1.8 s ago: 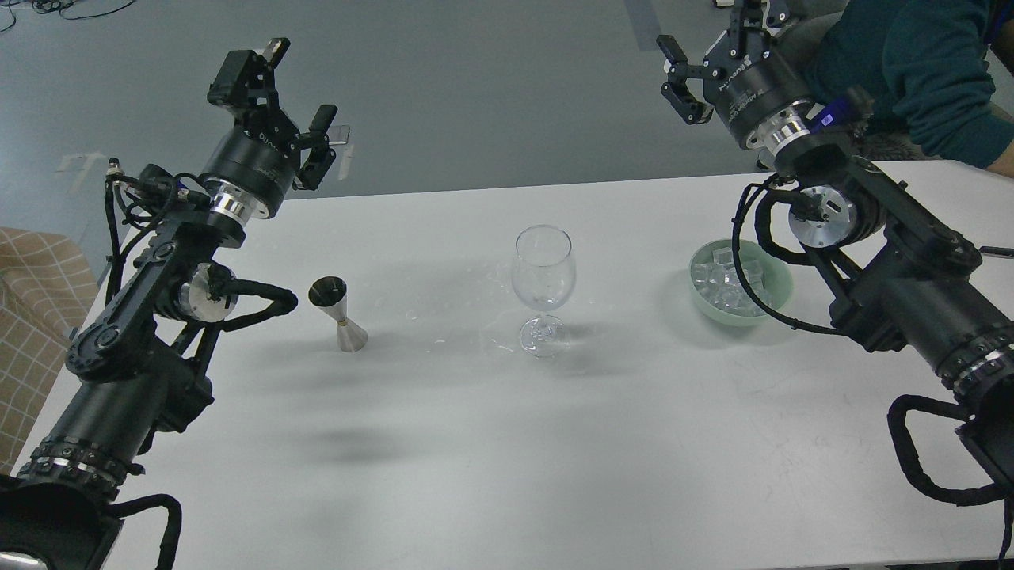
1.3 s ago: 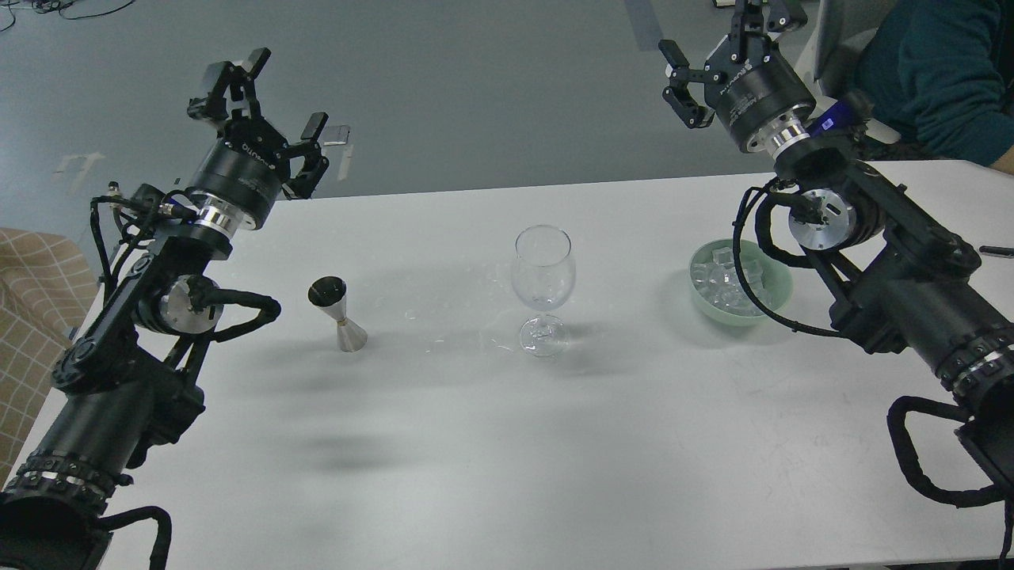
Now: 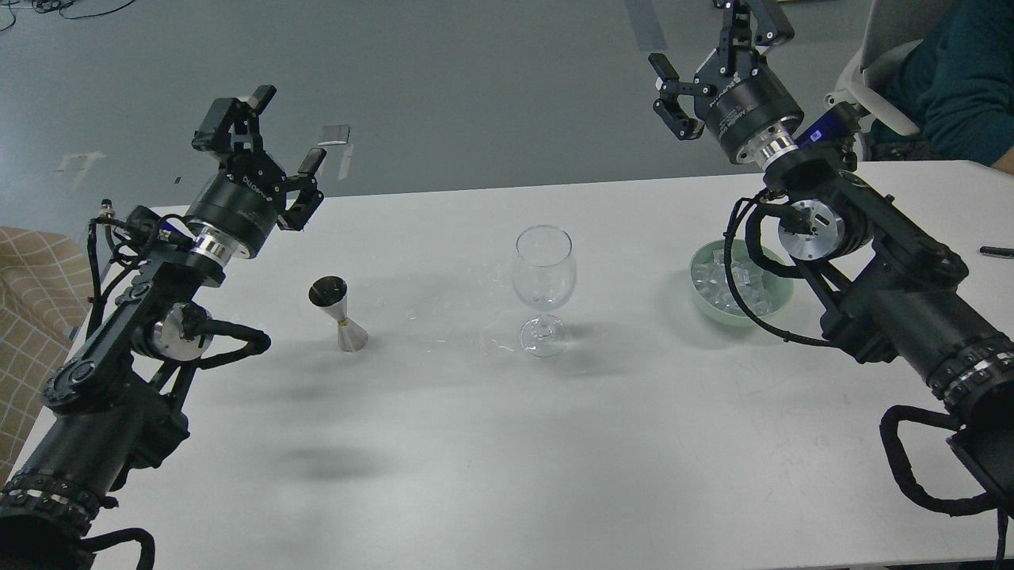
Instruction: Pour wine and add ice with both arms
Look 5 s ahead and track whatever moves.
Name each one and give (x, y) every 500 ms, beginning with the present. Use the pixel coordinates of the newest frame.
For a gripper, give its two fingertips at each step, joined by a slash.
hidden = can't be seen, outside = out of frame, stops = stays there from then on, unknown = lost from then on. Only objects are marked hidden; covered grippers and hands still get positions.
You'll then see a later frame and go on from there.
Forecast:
robot's left gripper: (270, 90)/(318, 147) (271, 91)/(317, 149) (271, 90)/(317, 148) (271, 90)/(318, 147) (276, 91)/(322, 149) (279, 88)/(326, 146) (278, 88)/(325, 146) (222, 78)/(281, 138) (174, 210)/(250, 259) (264, 322)/(333, 348) (281, 321)/(346, 340)
robot's right gripper: outside/(655, 56) outside/(656, 55) outside/(655, 55) outside/(648, 61) outside/(650, 62) outside/(650, 62) outside/(650, 62) outside/(650, 61) outside/(649, 63) (692, 4)/(646, 72) (685, 10)/(641, 78)

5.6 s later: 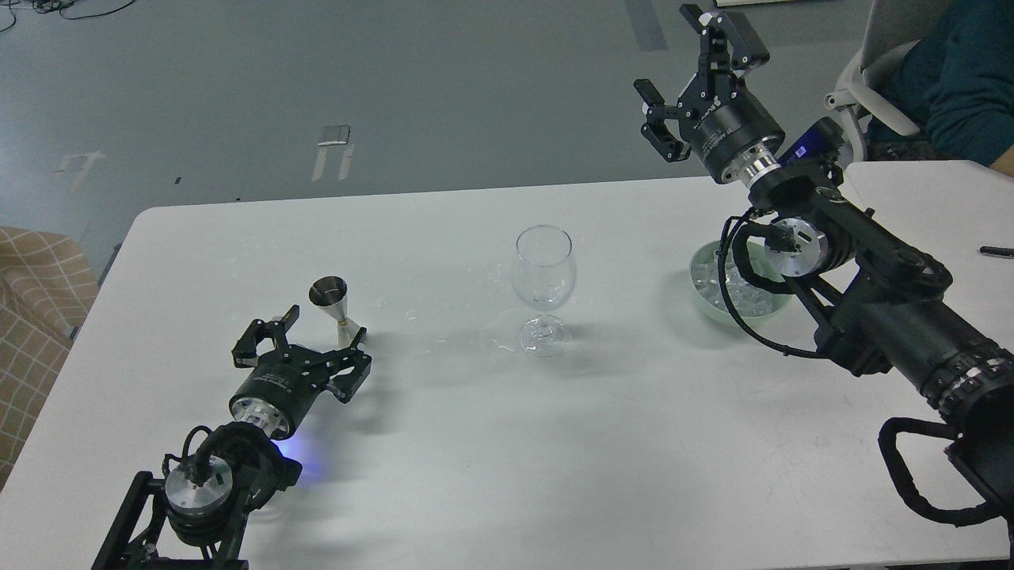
steel jigger: (337, 314) (336, 313) (335, 312) (334, 302) (333, 267) (352, 222) (389, 199) (425, 196) (452, 210) (468, 210) (487, 205)
robot's left gripper: (297, 310)/(359, 330) (303, 295)/(353, 311) (321, 295)/(349, 305) (337, 295)/(337, 295) (335, 275)/(335, 275) (352, 225)/(352, 225) (392, 207)/(392, 207) (428, 198)/(428, 198) (454, 212)/(454, 212) (472, 210)/(472, 210) (485, 199)/(485, 199)
robot's right gripper: (683, 14)/(640, 82) (683, 17)/(641, 85) (685, 21)/(642, 88) (684, 24)/(642, 91) (684, 27)/(642, 93) (685, 30)/(643, 96) (685, 30)/(643, 96) (685, 34)/(643, 100) (684, 39)/(643, 104) (684, 44)/(643, 108) (684, 50)/(643, 114)

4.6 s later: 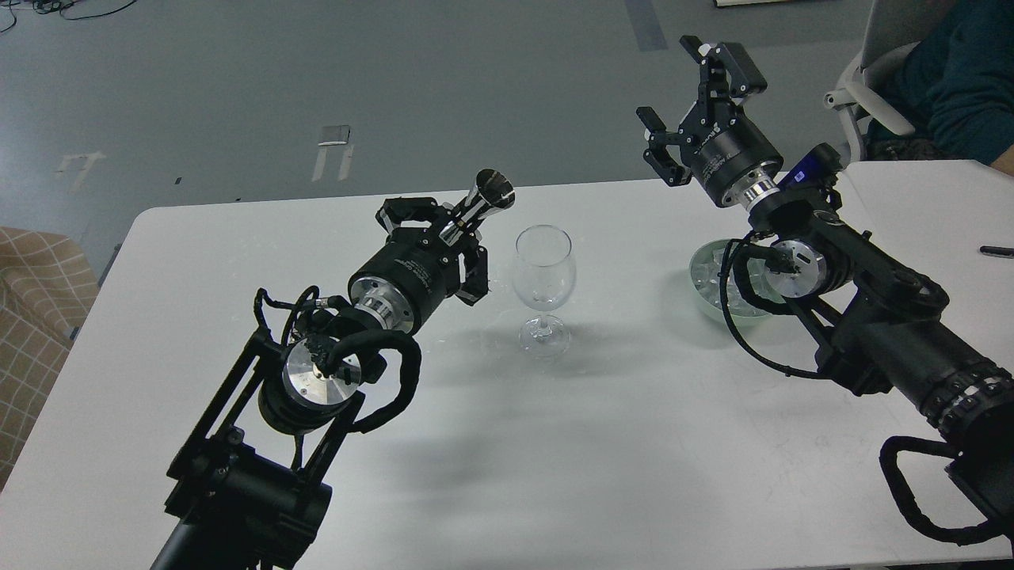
steel jigger: (471, 209) (491, 204) (499, 211) (505, 217) (498, 212) (499, 215) (499, 211) (505, 212) (494, 207) (486, 197) (387, 166)
robot's left gripper: (471, 207)/(471, 207) (489, 201)/(489, 201) (492, 206)/(492, 206) (500, 211)/(500, 211) (491, 206)/(491, 206) (493, 207)/(493, 207) (493, 199)/(493, 199) (501, 197)/(501, 197) (494, 190)/(494, 190) (487, 177)/(487, 177) (394, 155)/(394, 155)
robot's right gripper: (683, 45)/(642, 109) (684, 50)/(643, 114) (684, 52)/(644, 115) (684, 52)/(643, 116) (683, 55)/(643, 119) (681, 56)/(641, 119) (679, 56)/(638, 119) (679, 61)/(638, 124) stops

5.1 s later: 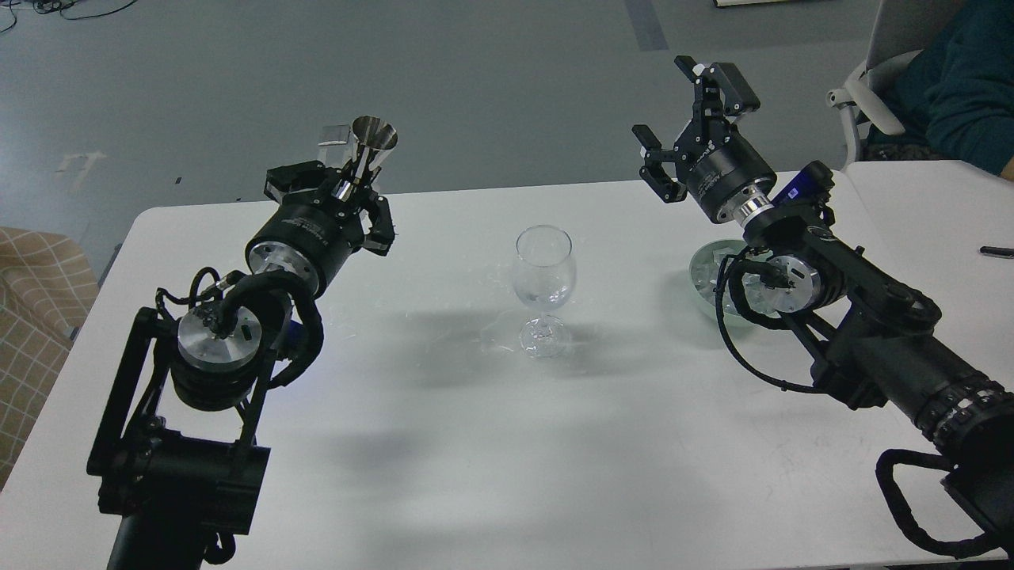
steel jigger: (363, 158) (334, 239) (327, 289) (323, 303) (325, 309) (326, 314) stops
robot's left gripper: (361, 166)/(362, 166) (332, 261)/(341, 265) (315, 291)/(333, 297) (313, 293)/(333, 300) (313, 296)/(333, 303) (308, 299)/(339, 310) (287, 299)/(348, 321) (292, 307)/(354, 331) (271, 344)/(333, 370) (167, 267)/(237, 306) (148, 84)/(206, 152)
robot's right gripper: (678, 65)/(638, 127) (675, 68)/(636, 131) (673, 74)/(635, 136) (673, 75)/(635, 137) (673, 75)/(635, 137) (673, 76)/(635, 137) (674, 82)/(637, 143) (674, 81)/(636, 142) (676, 78)/(638, 140) (733, 37)/(696, 106) (742, 119)/(770, 144)

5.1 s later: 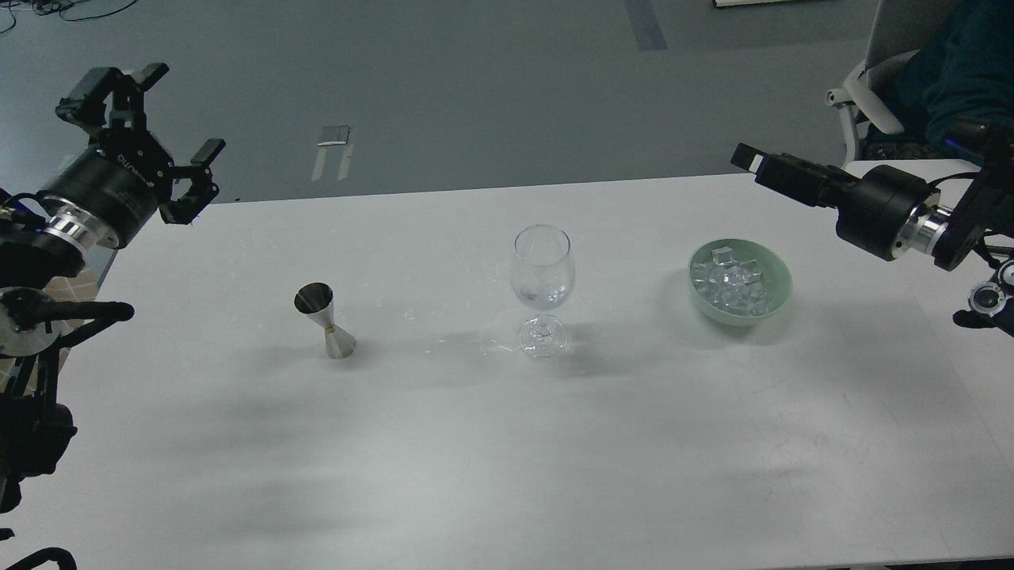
clear ice cube: (734, 275) (734, 275) (734, 275) (734, 275) (733, 276) (730, 277) (731, 277) (742, 267) (760, 206) (712, 116) (596, 135)
robot's left gripper: (162, 65)/(216, 136) (182, 70)/(232, 139) (197, 74)/(248, 142) (200, 75)/(250, 143) (201, 75)/(251, 143) (203, 75)/(254, 143) (204, 75)/(255, 143) (204, 76)/(255, 144) (207, 77)/(258, 144) (211, 77)/(260, 145) (225, 79)/(272, 147)
robot's right gripper: (735, 167)/(776, 172) (761, 249)/(802, 242) (739, 271)/(766, 265) (735, 275)/(763, 269) (725, 277)/(752, 272) (720, 275)/(746, 271) (725, 274)/(743, 272) (729, 274)/(729, 274) (775, 215)/(775, 215) (733, 72)/(733, 72) (572, 136)/(572, 136)

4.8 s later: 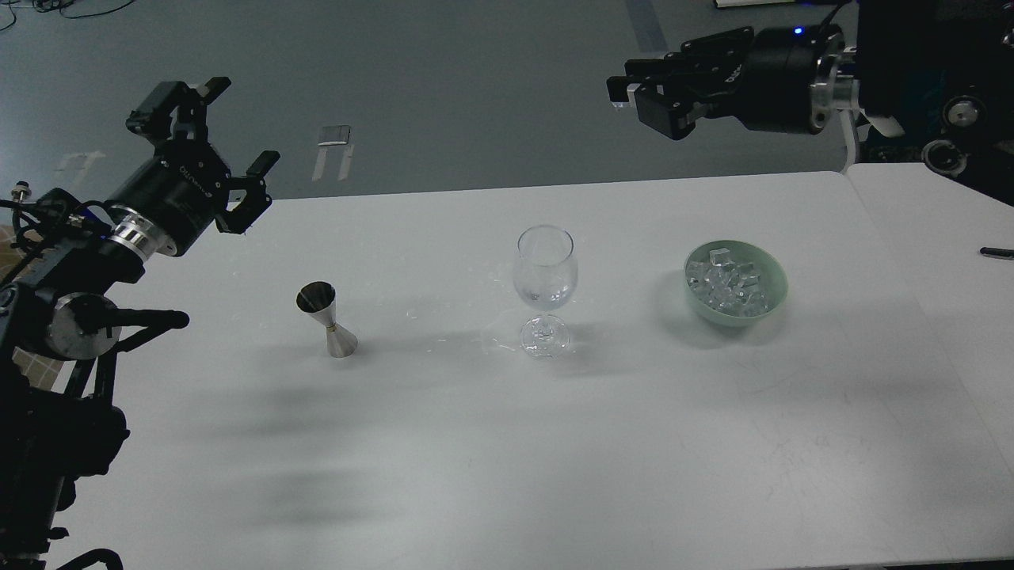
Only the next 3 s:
clear ice cube: (618, 103) (548, 206) (544, 221) (539, 235) (540, 281) (542, 291) (542, 291)
robot's right gripper: (603, 100)/(603, 100) (545, 194)/(545, 194) (547, 221)/(547, 220) (535, 232)/(545, 220) (527, 239)/(546, 216) (508, 41)/(550, 55) outside/(658, 62)

